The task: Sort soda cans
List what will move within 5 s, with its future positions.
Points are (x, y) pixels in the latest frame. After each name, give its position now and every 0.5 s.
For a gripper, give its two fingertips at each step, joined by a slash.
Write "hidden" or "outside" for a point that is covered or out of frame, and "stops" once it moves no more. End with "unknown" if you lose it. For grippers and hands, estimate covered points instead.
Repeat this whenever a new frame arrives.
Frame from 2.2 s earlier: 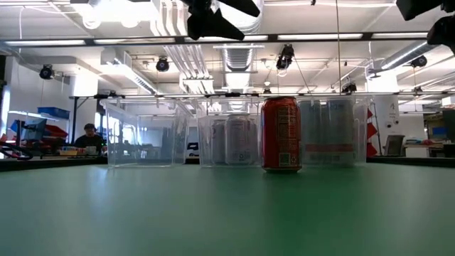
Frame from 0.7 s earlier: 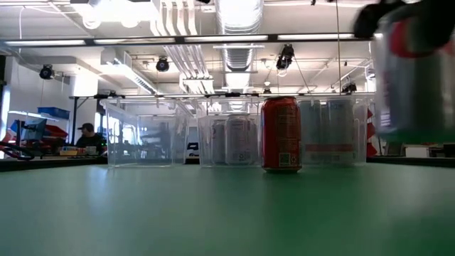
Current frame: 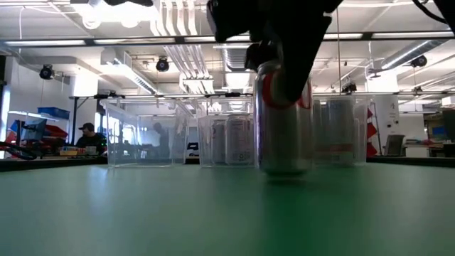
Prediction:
silver Diet Coke can: (284, 118) (274, 125) (275, 125) (275, 125) (275, 125) (255, 113) (236, 100) (216, 88) (218, 108) (220, 126) (221, 137)
left gripper: (151, 4)/(160, 0) (186, 44)/(181, 3) (211, 61)/(216, 33) (237, 78)/(251, 63) (262, 95)/(287, 93) (244, 89)/(265, 88) (226, 83)/(244, 82) (208, 77)/(223, 77) (208, 92)/(226, 96) (209, 108)/(230, 116) (211, 104)/(232, 108)
right gripper: (276, 96)/(292, 102) (267, 71)/(274, 65) (291, 52)/(298, 53) (316, 33)/(321, 40) (340, 14)/(344, 28) outside outside outside outside outside outside

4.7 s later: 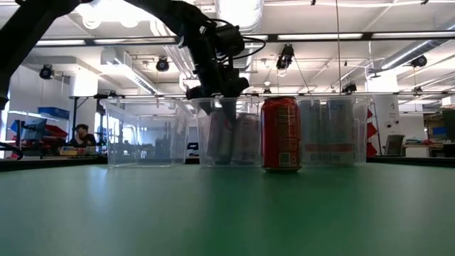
red soda can: (281, 134) (281, 134) (281, 134) (281, 134) (281, 134) (281, 134) (274, 134) (263, 134) (251, 134) (236, 134) (229, 134)
left gripper: (209, 114)/(232, 124) (213, 97)/(231, 97) (212, 23)/(223, 7) (168, 14)/(178, 0) (192, 21)/(199, 0) (183, 95)/(191, 82) (181, 129)/(189, 129) (198, 126)/(209, 124) (216, 123)/(229, 119) (225, 123)/(246, 118) (222, 122)/(246, 119)
right gripper: outside outside (345, 18)/(343, 31) (349, 97)/(356, 105) (326, 119)/(322, 140) (301, 137)/(301, 141) (284, 140)/(282, 144) (273, 140)/(272, 143) (262, 139)/(261, 143) (248, 136)/(247, 139) (243, 136)/(242, 139)

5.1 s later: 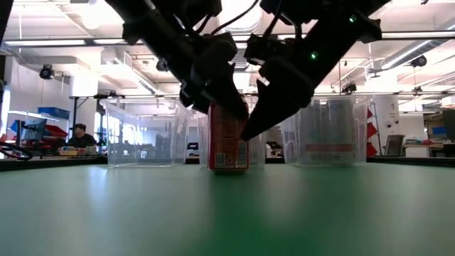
red soda can: (229, 134) (226, 134) (220, 134) (215, 134) (209, 131) (188, 100) (160, 36) (162, 83) (163, 115) (164, 125) (167, 131)
left gripper: (222, 122)/(246, 119) (212, 127)/(236, 132) (211, 125)/(237, 128) (208, 122)/(236, 125) (197, 119)/(223, 123) (174, 92)/(198, 94) (145, 31)/(168, 26) (149, 77)/(169, 79) (152, 110)/(171, 115) (154, 122)/(174, 127) (157, 130)/(176, 133)
right gripper: (242, 137)/(242, 139) (239, 128)/(233, 131) (246, 131)/(236, 132) (252, 133)/(239, 133) (257, 129)/(243, 128) (266, 107)/(255, 104) outside outside (258, 7)/(253, 9) (262, 11)/(258, 12) (265, 14)/(262, 13)

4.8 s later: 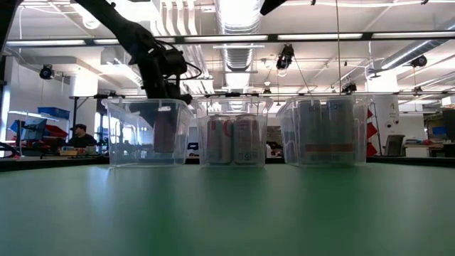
red soda can: (166, 130) (169, 132) (171, 134) (172, 140) stops
left gripper: (156, 130)/(176, 133) (158, 131)/(177, 134) (160, 132)/(179, 136) (162, 135)/(179, 138) (155, 117)/(172, 118) (145, 101)/(161, 101) (130, 112)/(142, 112) (122, 115)/(133, 111) (116, 116)/(126, 110) (115, 108)/(124, 105) (124, 70)/(128, 63)
right gripper: (264, 14)/(261, 13) (267, 15)/(263, 14) (268, 15)/(265, 13) (269, 15)/(266, 13) (266, 8)/(268, 15) (263, 2)/(270, 17) (262, 2)/(270, 17) stops

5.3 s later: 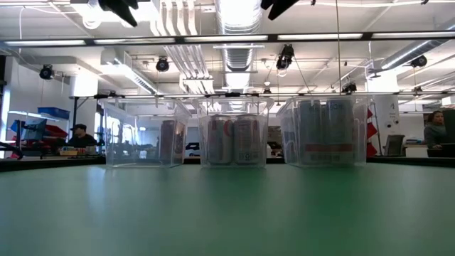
right gripper: (263, 9)/(270, 19) (265, 0)/(272, 16) (256, 10)/(270, 28) (256, 21)/(271, 37) (256, 29)/(271, 41) (256, 34)/(271, 44) (255, 36)/(271, 46) (255, 38)/(272, 48) stops

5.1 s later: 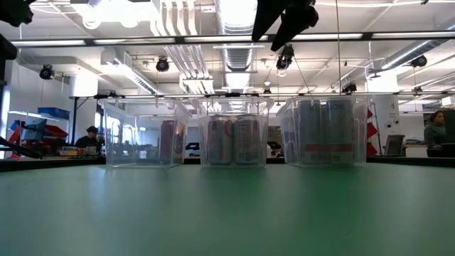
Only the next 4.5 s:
red soda can: hidden hidden hidden hidden (118, 58) (143, 104) (144, 124) (145, 134) (146, 142) (146, 142)
left gripper: outside outside outside outside (103, 51)/(118, 49) (136, 97)/(148, 101) (137, 115)/(149, 118) (140, 121)/(153, 126) (142, 126)/(156, 132) (150, 93)/(164, 89)
right gripper: (255, 41)/(273, 50) (258, 48)/(276, 58) (261, 55)/(279, 68) (256, 51)/(275, 63) (250, 44)/(267, 54) stops

